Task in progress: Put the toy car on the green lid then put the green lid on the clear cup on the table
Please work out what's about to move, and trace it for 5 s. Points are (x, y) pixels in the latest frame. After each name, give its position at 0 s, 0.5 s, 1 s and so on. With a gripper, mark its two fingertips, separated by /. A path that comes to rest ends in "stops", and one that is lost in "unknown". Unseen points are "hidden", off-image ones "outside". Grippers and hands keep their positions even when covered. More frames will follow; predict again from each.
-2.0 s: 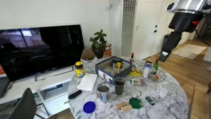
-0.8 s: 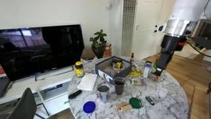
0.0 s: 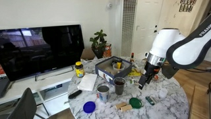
green toy car: (150, 100) (150, 100) (150, 100) (150, 100) (150, 100) (150, 100) (149, 100) (148, 100) (141, 99) (136, 100) (136, 101)
gripper: (147, 84)/(141, 89) (146, 84)/(140, 89) (147, 84)/(141, 89) (152, 90)/(145, 95) (156, 95)/(149, 100) (154, 95)/(147, 100) (151, 98)/(147, 101) (147, 98)/(145, 100) (140, 97)/(137, 99) (136, 97)/(133, 99) (136, 100)/(134, 101)

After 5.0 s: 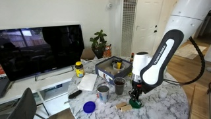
gripper: (136, 100)/(134, 101) (137, 99)/(132, 102) (140, 96)/(133, 101) (141, 94)/(136, 99) (142, 94)/(138, 99) (143, 97)/(139, 101) (142, 97)/(139, 101) (142, 97)/(137, 102) (140, 97)/(138, 101) (138, 99)/(138, 99) (138, 99)/(138, 99)

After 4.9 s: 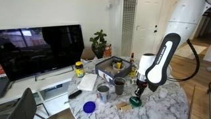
green toy car: (135, 100) (141, 99) (139, 91) (137, 82) (129, 80) (123, 79) (121, 79) stops
green lid: (136, 101) (141, 100) (139, 92) (137, 83) (130, 81) (123, 80) (122, 80) stops
gripper: (138, 99)/(138, 99) (144, 98)/(144, 98) (147, 90)/(147, 90) (141, 80)/(141, 81) (133, 77)/(133, 78) (128, 78)/(128, 79) (127, 78)/(127, 78) stops

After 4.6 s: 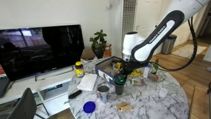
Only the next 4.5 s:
gripper: (126, 78)/(125, 78) (126, 78)/(125, 78) (126, 78)/(124, 79) (129, 76)/(122, 79) (130, 76)/(123, 78) (131, 76)/(124, 78) (133, 76)/(125, 78) (134, 74)/(124, 76) (133, 71)/(123, 72) (134, 67)/(123, 69)

